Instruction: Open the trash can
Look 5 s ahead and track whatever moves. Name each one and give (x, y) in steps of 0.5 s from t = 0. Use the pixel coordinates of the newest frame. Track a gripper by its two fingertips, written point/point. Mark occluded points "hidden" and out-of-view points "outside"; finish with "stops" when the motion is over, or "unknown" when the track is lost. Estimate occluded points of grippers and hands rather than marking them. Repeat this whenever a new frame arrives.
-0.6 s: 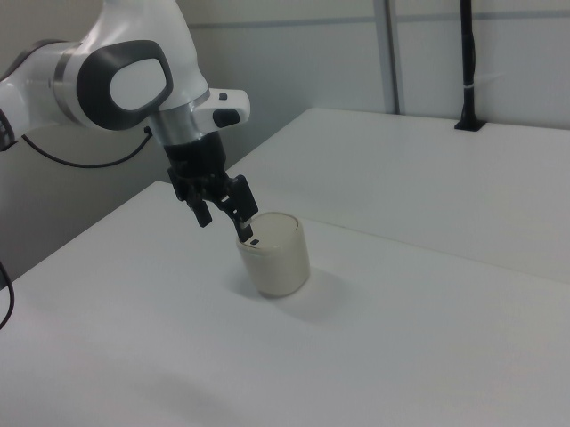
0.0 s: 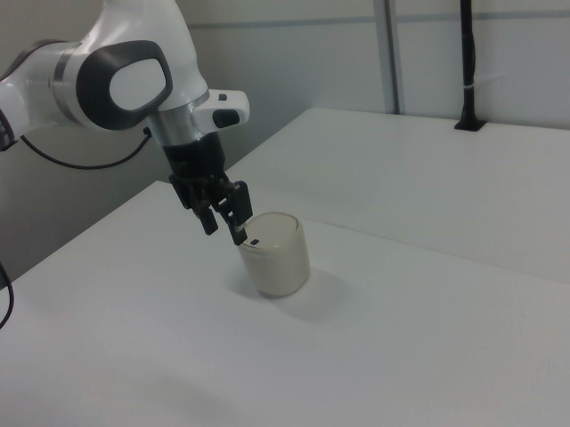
cream trash can lid: (269, 230) (269, 230) (269, 230) (269, 230) (269, 230) (269, 230) (269, 230) (271, 217) (273, 204) (274, 199) (274, 199)
gripper: (243, 240)/(214, 231) (234, 241)/(227, 238) (231, 244)/(229, 243) (254, 241)/(252, 241) (264, 229)/(262, 228) (261, 232)/(259, 231) (256, 235)/(254, 235) (257, 236)/(254, 236) (248, 231)/(246, 230) (221, 200)/(218, 199) (241, 222)/(236, 221)

